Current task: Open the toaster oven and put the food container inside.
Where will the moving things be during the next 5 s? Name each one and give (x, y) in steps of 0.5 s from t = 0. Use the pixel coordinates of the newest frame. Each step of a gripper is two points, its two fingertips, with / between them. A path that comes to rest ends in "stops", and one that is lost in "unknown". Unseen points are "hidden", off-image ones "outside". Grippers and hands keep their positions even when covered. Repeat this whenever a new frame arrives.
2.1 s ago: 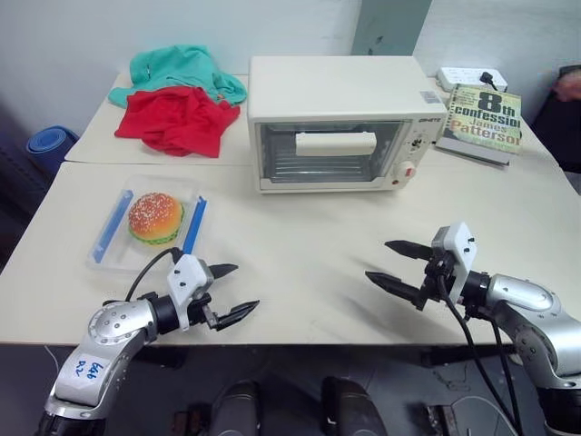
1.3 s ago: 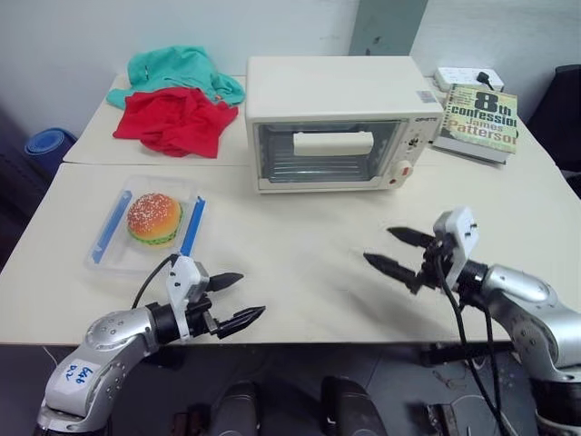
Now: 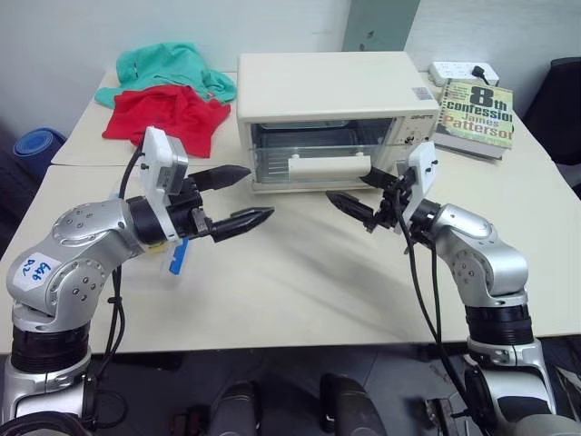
glass toaster oven door with white handle: (321, 165) (324, 177) (326, 187) (332, 206) (329, 223) (323, 223) (321, 223) (318, 224) stops
clear food container with blue clips and burger: (140, 230) (138, 230) (140, 229) (149, 223) (152, 222) (146, 224) (145, 226) (143, 228) (139, 233) (144, 229) (148, 221)
left gripper: (251, 171)/(274, 209) (260, 161)/(271, 178) (276, 162)/(278, 166) (281, 192)/(283, 195) (280, 212)/(286, 218) (203, 188)/(231, 206) (161, 220)/(176, 232) (121, 246)/(126, 254) (98, 255)/(103, 263) (110, 274)/(115, 282) (121, 251)/(122, 261)
right gripper: (358, 172)/(325, 193) (360, 183)/(327, 206) (369, 194)/(338, 220) (398, 203)/(369, 239) (394, 176)/(364, 216) (381, 186)/(360, 223) (360, 189)/(343, 225) (345, 192)/(332, 227) (352, 196)/(337, 229) (347, 195)/(333, 229) (351, 200)/(336, 233)

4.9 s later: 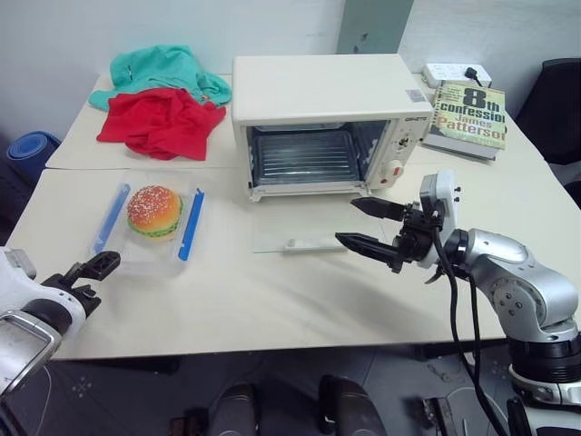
clear food container with blue clips and burger: (149, 221) (147, 222) (160, 218) (186, 220) (246, 215) (307, 210) (328, 206) (325, 206) (323, 205) (324, 200) (323, 175)
left gripper: (115, 253)/(119, 262) (143, 246)/(135, 260) (139, 240)/(135, 249) (152, 230)/(149, 236) (209, 214)/(206, 218) (266, 198)/(262, 201) (288, 182)/(285, 187) (278, 172)/(278, 181) (264, 189)/(266, 197) (283, 244)/(284, 248) (310, 210)/(311, 213)
right gripper: (350, 202)/(335, 234) (355, 193)/(340, 229) (348, 201)/(340, 248) (357, 208)/(350, 258) (386, 207)/(371, 253) (415, 206)/(393, 248) (425, 203)/(398, 242) (416, 211)/(394, 241) (397, 235)/(387, 249) (366, 248)/(364, 252) (375, 203)/(374, 207)

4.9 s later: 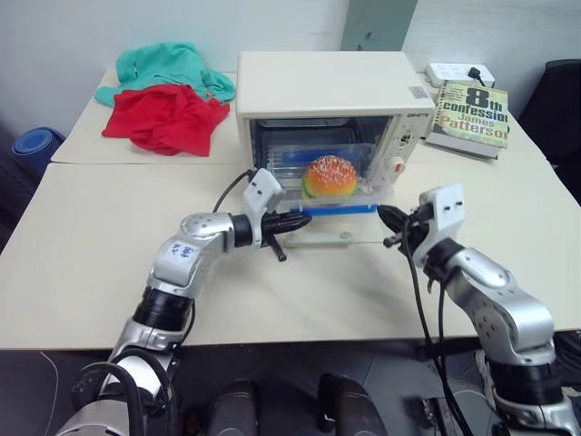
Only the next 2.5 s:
clear food container with blue clips and burger: (325, 178) (314, 162) (307, 148) (302, 142) stops
left gripper: (310, 215)/(311, 219) (309, 187)/(310, 191) (306, 168)/(307, 171) (273, 154)/(281, 164) (227, 154)/(243, 186) (212, 152)/(231, 195)
right gripper: (378, 206)/(377, 210) (364, 190)/(363, 194) (342, 171)/(341, 175) (348, 173)/(347, 177) (365, 227)/(364, 230) (367, 259)/(365, 263)

